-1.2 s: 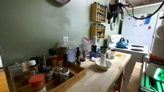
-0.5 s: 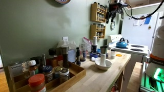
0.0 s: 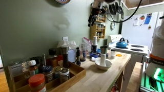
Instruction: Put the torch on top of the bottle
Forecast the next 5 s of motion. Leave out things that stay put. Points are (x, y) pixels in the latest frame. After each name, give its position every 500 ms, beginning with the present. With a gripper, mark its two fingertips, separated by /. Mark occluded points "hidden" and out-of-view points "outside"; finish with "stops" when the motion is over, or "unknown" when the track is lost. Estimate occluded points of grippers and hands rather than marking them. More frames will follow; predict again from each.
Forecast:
black torch with wrist strap: (78, 56) (78, 56) (78, 56) (78, 56) (78, 56) (78, 56) (78, 56) (78, 56) (79, 51) (81, 41) (83, 36)
gripper: (92, 26)/(89, 27) (89, 27)/(87, 28) (84, 30)/(83, 31) (83, 36)/(83, 37) (80, 39)/(82, 41) (79, 46)/(81, 48) (78, 49)/(80, 51) (79, 52)/(79, 53) (78, 46)/(78, 47) (82, 33)/(83, 34) (82, 31)/(83, 31)

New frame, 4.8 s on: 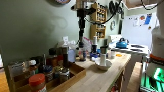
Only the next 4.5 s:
black torch with wrist strap: (81, 38) (86, 32) (86, 32) (85, 33) (83, 35) (83, 35) stops
gripper: (81, 33)/(82, 33) (87, 27)/(87, 27) (87, 27)/(86, 27) (86, 28)/(86, 28) (85, 30)/(84, 30) (84, 31)/(84, 31) (84, 32)/(84, 32) (84, 31)/(83, 31) (85, 28)/(83, 28) (91, 22)/(92, 22)

